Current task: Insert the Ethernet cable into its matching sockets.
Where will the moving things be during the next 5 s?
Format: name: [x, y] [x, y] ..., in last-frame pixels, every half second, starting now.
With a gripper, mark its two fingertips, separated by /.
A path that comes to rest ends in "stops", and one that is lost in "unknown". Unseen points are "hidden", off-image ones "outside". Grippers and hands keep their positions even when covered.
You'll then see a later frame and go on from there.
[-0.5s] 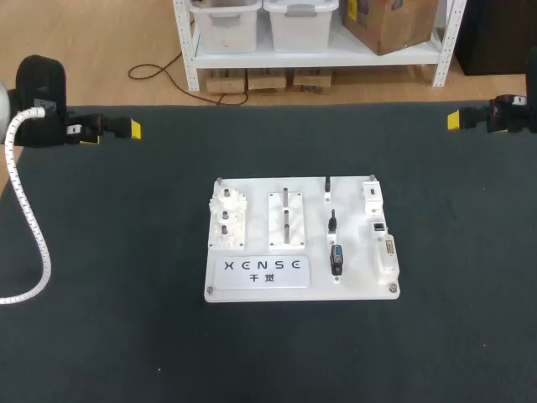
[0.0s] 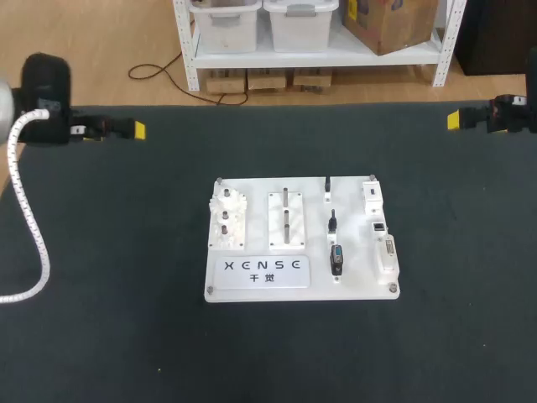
robot's left gripper: [102, 134]/[141, 133] [171, 127]/[203, 149] [221, 147]/[236, 188] [233, 168]/[235, 213] [238, 188]/[240, 232] stops
robot's right gripper: [451, 125]/[488, 128] [451, 125]/[488, 128] [451, 125]/[488, 128] [451, 125]/[488, 128] [451, 125]/[488, 128] [451, 125]/[488, 128] [391, 144]/[432, 142] [338, 184]/[388, 179] [319, 211]/[371, 201] [315, 221]/[366, 213] [320, 225]/[355, 220]

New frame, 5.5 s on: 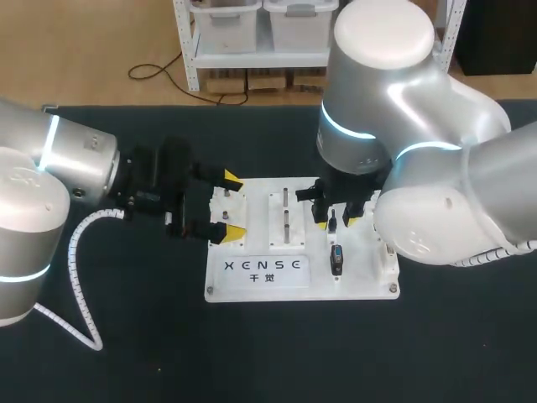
black Ethernet cable plug: [332, 222] [334, 222] [335, 220] [356, 210] [372, 206] [380, 212] [383, 215] stops
robot's right gripper: [326, 226]/[346, 223] [331, 225]/[339, 223] [331, 223]/[338, 222] [347, 209]/[354, 208] [374, 208]/[381, 208] [379, 214]/[387, 213] [379, 216]/[387, 215] [379, 217]/[386, 216] [379, 217]/[386, 216] [380, 220]/[387, 219] [379, 222]/[386, 222]

